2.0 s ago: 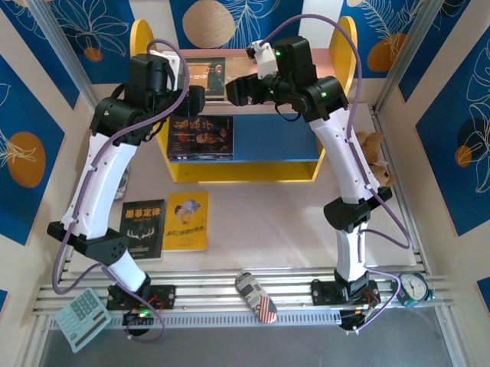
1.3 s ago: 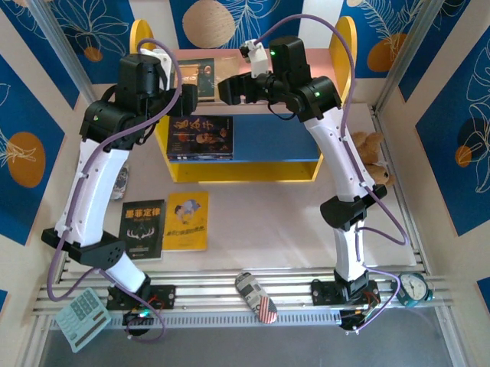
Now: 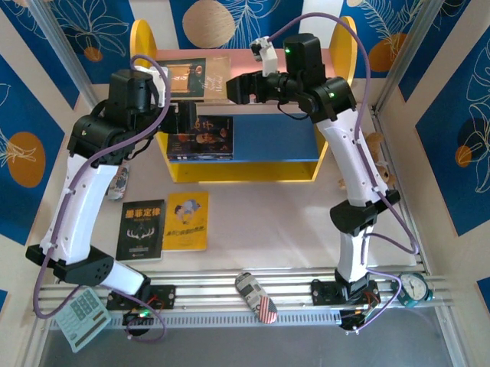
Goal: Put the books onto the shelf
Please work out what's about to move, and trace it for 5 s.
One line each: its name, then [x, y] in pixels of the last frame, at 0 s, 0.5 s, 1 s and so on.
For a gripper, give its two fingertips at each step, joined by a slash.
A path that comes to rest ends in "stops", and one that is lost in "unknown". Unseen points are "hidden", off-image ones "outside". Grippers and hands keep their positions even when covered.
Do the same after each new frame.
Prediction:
robot's left gripper: [160, 106]/[190, 109] [161, 109]/[191, 111] [160, 105]/[189, 106] [159, 103]/[188, 104] [158, 103]/[187, 103] [158, 101]/[187, 101] [156, 99]/[185, 99] [124, 95]/[157, 94] [135, 200]/[162, 197] [150, 221]/[172, 214] [155, 218]/[176, 211]
robot's right gripper: [225, 88]/[244, 83] [216, 100]/[232, 92] [208, 107]/[224, 99] [204, 109]/[220, 102] [202, 109]/[218, 103] [202, 106]/[218, 100] [204, 104]/[220, 98] [233, 104]/[250, 98] [240, 202]/[259, 199] [201, 220]/[219, 215] [202, 226]/[218, 219]

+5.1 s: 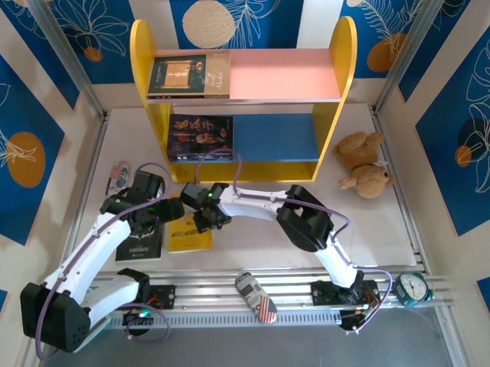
yellow book: [189, 222] [221, 226] [221, 226] [221, 226] [211, 226] [212, 225] [204, 226] [204, 225] [204, 224] [203, 208] [204, 148]
robot's left gripper: [157, 218]/[178, 211] [175, 219]/[195, 213] [186, 224]/[205, 219] [189, 229]/[208, 224] [191, 228]/[209, 223] [192, 221]/[209, 214] [201, 224]/[213, 220] [198, 222]/[208, 219] [196, 222]/[203, 220] [197, 213]/[200, 213] [193, 145]/[196, 145]
robot's right gripper: [206, 225]/[221, 219] [239, 222]/[254, 219] [237, 223]/[251, 220] [236, 224]/[247, 222] [226, 229]/[233, 227] [226, 229]/[232, 228] [216, 232]/[223, 231] [215, 230]/[227, 230] [216, 230]/[228, 229] [229, 214]/[242, 212] [252, 163]/[267, 160]

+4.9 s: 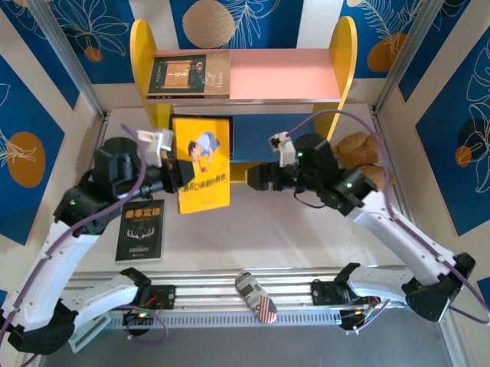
yellow book: [203, 164] [207, 83] [212, 18] [218, 9] [218, 6] [214, 18] [217, 50] [217, 58] [215, 65] stops
robot's left gripper: [195, 166]/[198, 166] [201, 66]/[204, 66] [202, 7]/[205, 6] [207, 2]/[210, 0] [205, 4]/[207, 2] [181, 21]/[193, 16] [155, 46]/[168, 41] [161, 57]/[176, 51] [169, 69]/[186, 65] [168, 76]/[187, 72] [167, 80]/[186, 77]
robot's right gripper: [246, 175]/[261, 172] [268, 91]/[283, 93] [258, 46]/[270, 56] [237, 31]/[245, 45] [233, 30]/[234, 32] [236, 40]/[237, 41] [240, 69]/[241, 70] [241, 74]/[242, 75] [241, 73]/[245, 77] [245, 70]/[247, 73] [245, 70]/[247, 72]

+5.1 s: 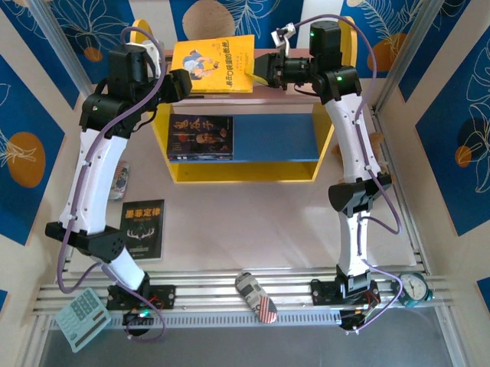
yellow book: [211, 66] [211, 67] [211, 69] [211, 70] [208, 71] [204, 73] [200, 73] [197, 73] [194, 73] stops
robot's left gripper: [166, 81]/[185, 78] [165, 82]/[185, 80] [169, 83]/[188, 80] [169, 83]/[189, 81] [168, 83]/[188, 80] [163, 82]/[183, 80] [149, 76]/[171, 74] [151, 80]/[174, 78] [154, 90]/[176, 89] [157, 96]/[178, 94] [157, 96]/[178, 94]
robot's right gripper: [245, 70]/[246, 72] [243, 67]/[247, 73] [247, 67]/[253, 72] [247, 70]/[255, 75] [245, 71]/[252, 75] [240, 72]/[247, 76] [237, 72]/[244, 77] [232, 71]/[239, 76] [230, 70]/[237, 75] stops

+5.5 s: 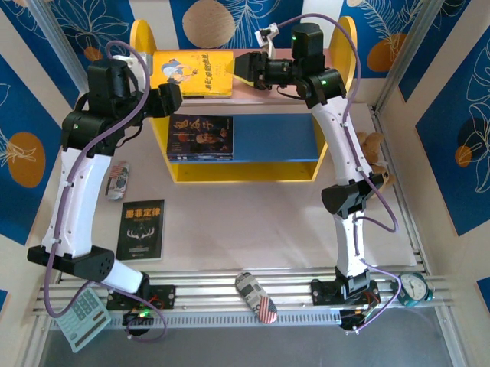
black book with antlers: [141, 230] [141, 230] [141, 230] [141, 230] [141, 230] [141, 230] [141, 230] [141, 230] [141, 230] [169, 231] [210, 224]
robot's left gripper: [156, 93]/[177, 91] [154, 93]/[175, 91] [154, 92]/[175, 90] [152, 87]/[173, 85] [134, 80]/[157, 78] [119, 144]/[142, 139] [133, 229]/[151, 221] [144, 239]/[160, 232] [150, 239]/[166, 232] [178, 233]/[194, 231] [236, 225]/[251, 227]
robot's right gripper: [226, 69]/[232, 74] [223, 68]/[229, 73] [223, 67]/[229, 72] [223, 66]/[229, 72] [226, 66]/[233, 71] [241, 86]/[251, 89] [263, 171]/[279, 169] [242, 203]/[258, 201] [234, 202]/[250, 199] [233, 201]/[250, 199] [256, 197]/[273, 197]

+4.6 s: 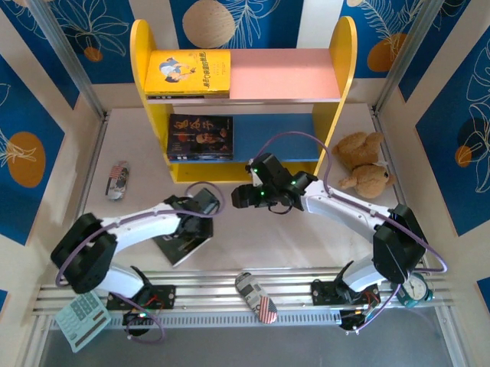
black book with antlers: [176, 232] [219, 222] [219, 222] [219, 222] [217, 223] [214, 224] [212, 225] [211, 224] [212, 221] [213, 218] [214, 216]
robot's left gripper: [191, 231]/[207, 231] [239, 222]/[255, 225] [200, 223]/[217, 222] [190, 236]/[208, 232] [192, 235]/[210, 230] [192, 236]/[209, 231] [191, 236]/[208, 230] [193, 235]/[206, 230] [195, 223]/[205, 219] [199, 218]/[208, 215] [201, 215]/[204, 215]
robot's right gripper: [236, 200]/[252, 198] [257, 200]/[274, 200] [235, 214]/[252, 210] [230, 215]/[246, 210] [230, 220]/[243, 216] [224, 230]/[236, 228] [229, 230]/[235, 229] [228, 230]/[233, 229] [225, 230]/[233, 229] stops

